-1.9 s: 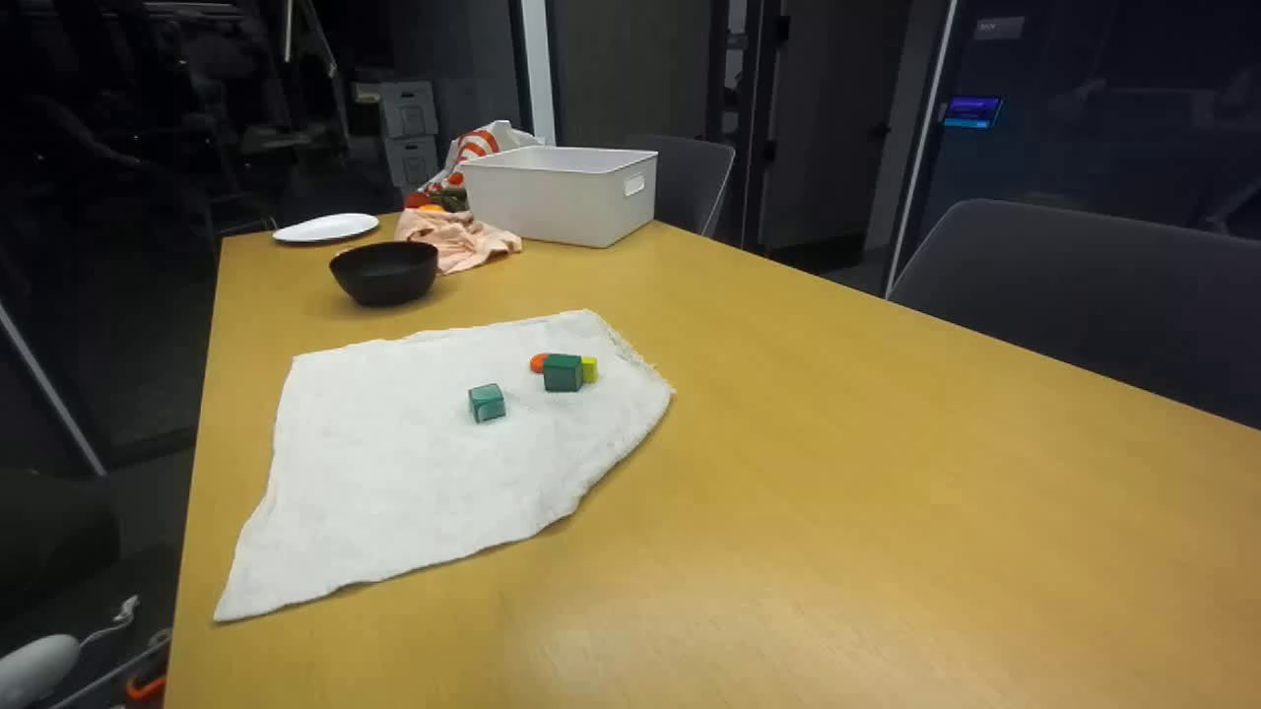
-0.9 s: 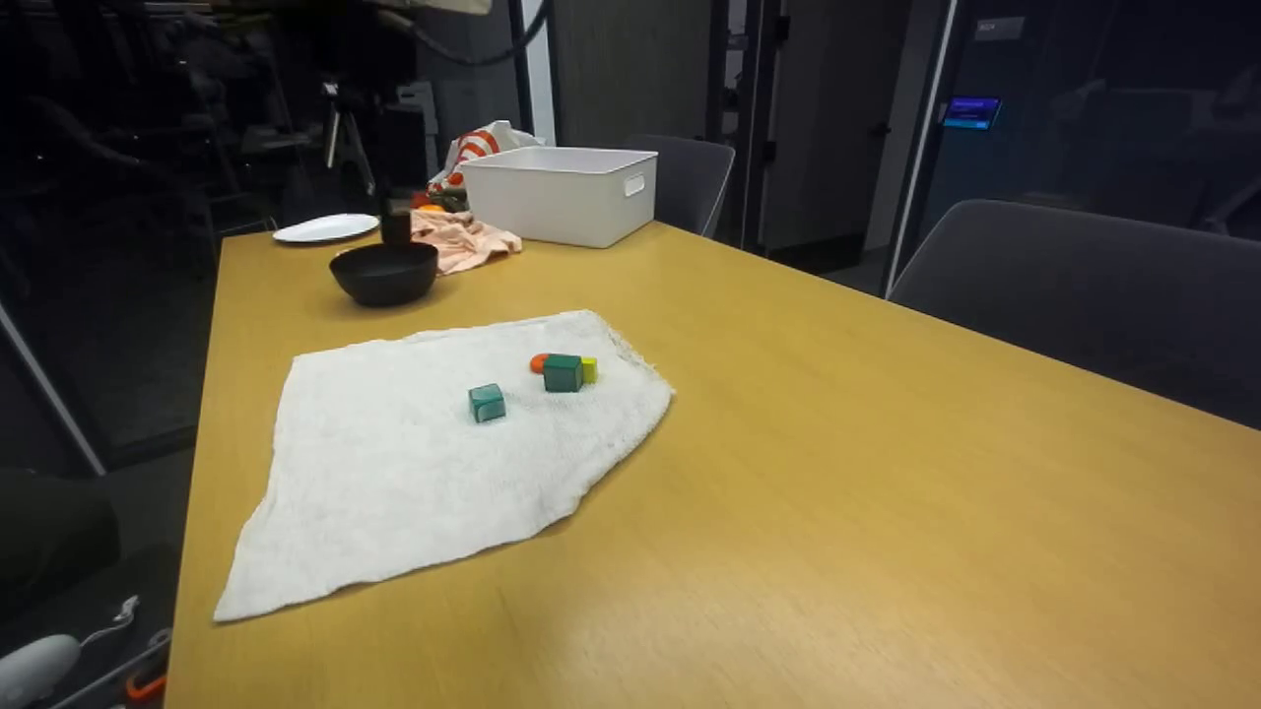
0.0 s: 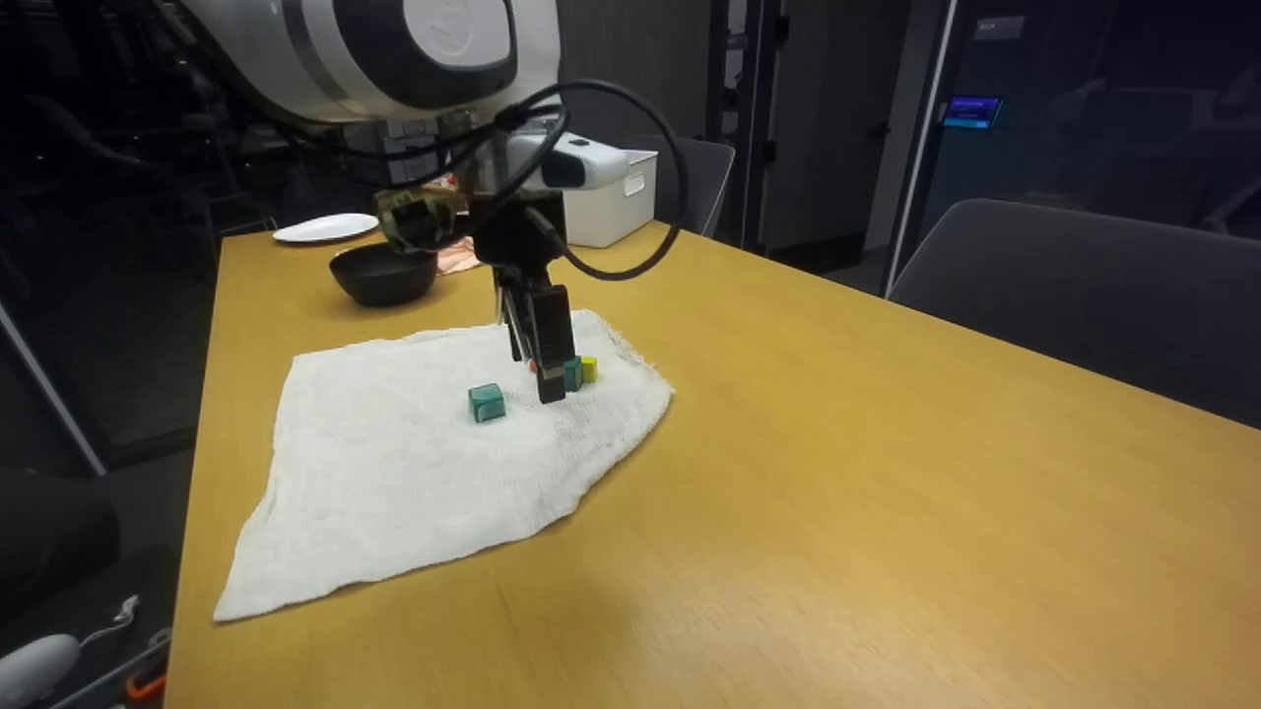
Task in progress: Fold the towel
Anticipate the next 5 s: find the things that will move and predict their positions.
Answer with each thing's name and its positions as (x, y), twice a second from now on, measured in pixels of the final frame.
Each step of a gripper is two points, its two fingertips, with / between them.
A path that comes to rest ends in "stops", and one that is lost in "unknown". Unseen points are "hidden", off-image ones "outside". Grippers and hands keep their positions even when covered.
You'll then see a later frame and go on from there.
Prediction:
white towel: (437, 449) (437, 449) (437, 449) (446, 438) (458, 426) (470, 414) (465, 378) (423, 379) (414, 396) stops
gripper: (553, 400)/(525, 362) (602, 452)/(578, 410) (606, 471)/(586, 433) (591, 441)/(584, 428) (582, 420)/(580, 416) (593, 332)/(591, 329) (513, 254)/(509, 250) (395, 270)/(392, 266) (354, 288)/(334, 260) (438, 280)/(387, 255) (459, 283)/(409, 262)

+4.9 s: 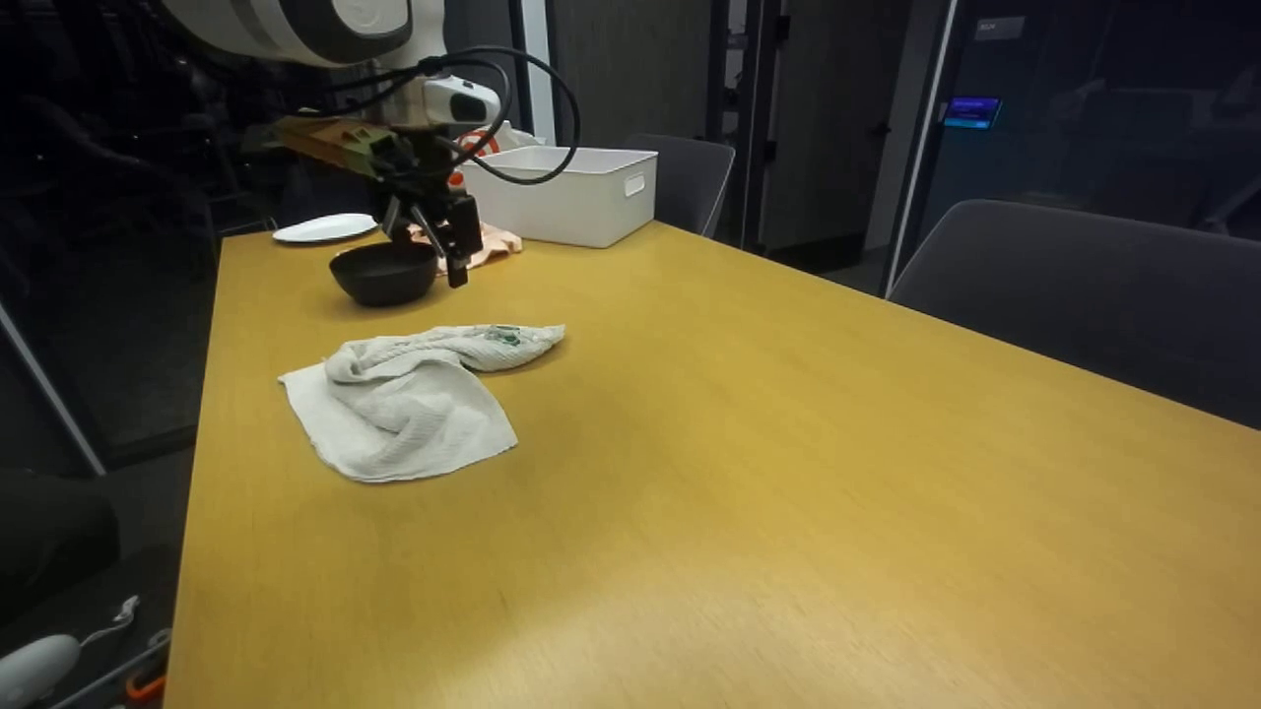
gripper: (459, 284)/(410, 262) (482, 295)/(435, 273) (549, 318)/(506, 296) (577, 338)/(540, 315) (566, 341)/(530, 318) (560, 352)/(526, 330) (556, 352)/(539, 340) (547, 342)/(546, 342) (561, 296)/(560, 296) (528, 231)/(527, 230) (436, 245)/(435, 243)

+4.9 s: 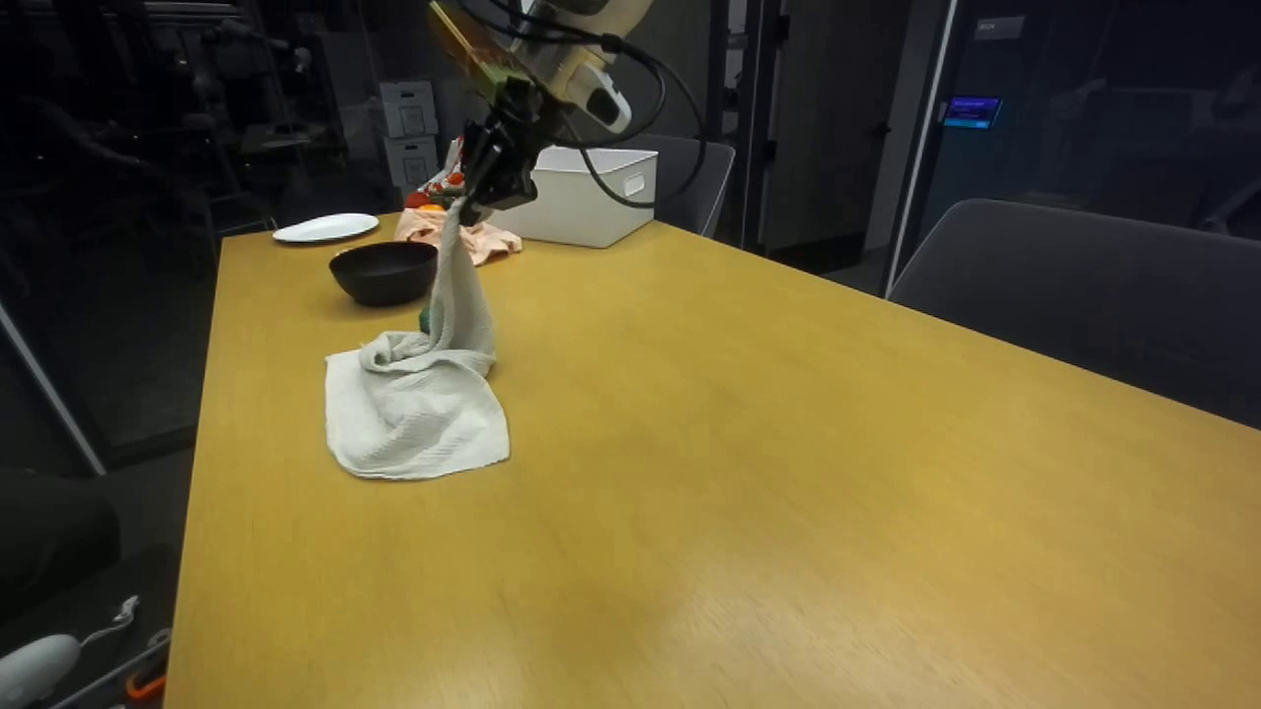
white towel: (424, 378) (418, 390) (416, 397) (416, 402) (416, 402) (416, 402) (416, 402) (416, 402) (416, 402) (413, 402) (404, 402)
dark green block: (432, 321) hidden hidden (408, 331) (408, 331) (408, 331) (408, 331) (408, 331) (408, 331) hidden hidden
gripper: (464, 228)/(463, 226) (392, 287)/(391, 285) (413, 345)/(408, 335) (467, 355)/(447, 319) (467, 301)/(428, 259) (444, 290)/(387, 266) (439, 287)/(382, 265) (383, 326)/(337, 294) (377, 357)/(331, 331) (381, 370)/(341, 357) (382, 368)/(370, 365)

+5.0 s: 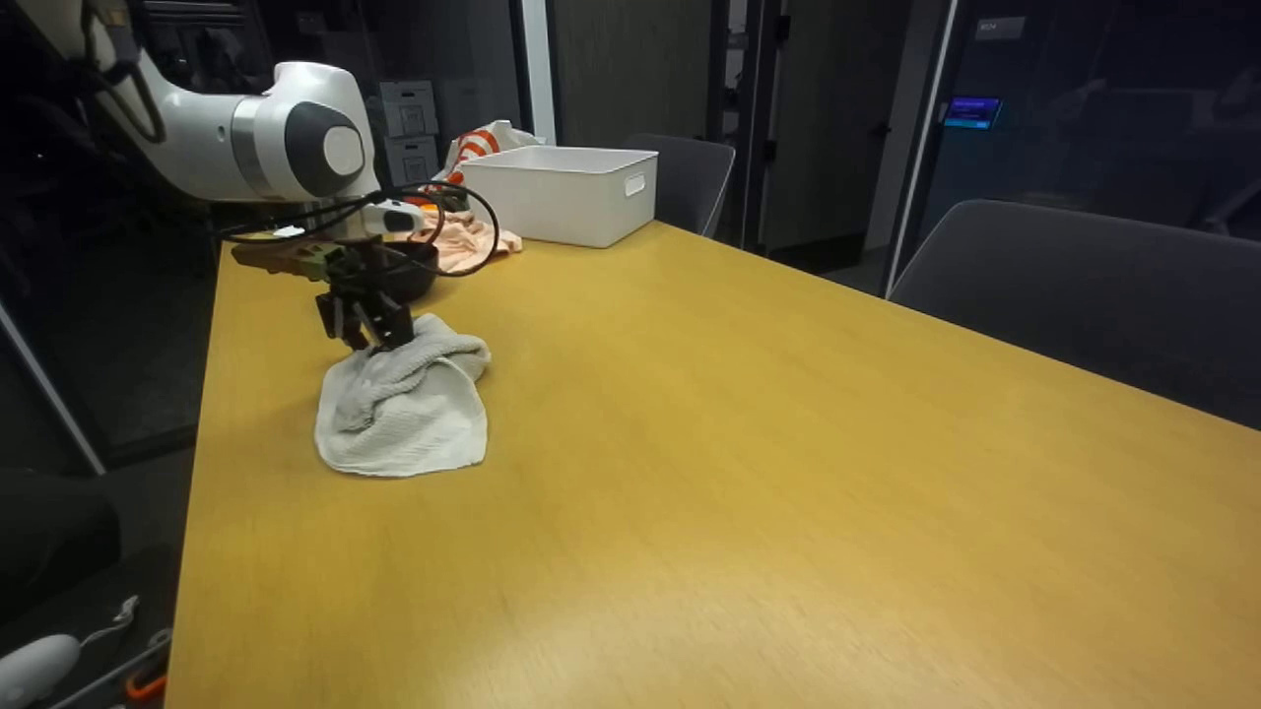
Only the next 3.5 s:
white towel: (404, 402) (411, 403) (417, 404) (426, 409) (456, 434) (505, 470) (536, 496) (540, 500)
dark green block: hidden hidden hidden (449, 321) (460, 335) (504, 355) (509, 385) (500, 395)
gripper: (382, 368)/(370, 365) (384, 361)/(380, 359) (398, 343)/(394, 341) (406, 329)/(403, 327) (412, 342)/(410, 339) (453, 366)/(452, 362) (535, 377)/(534, 374) (508, 388)/(499, 365)

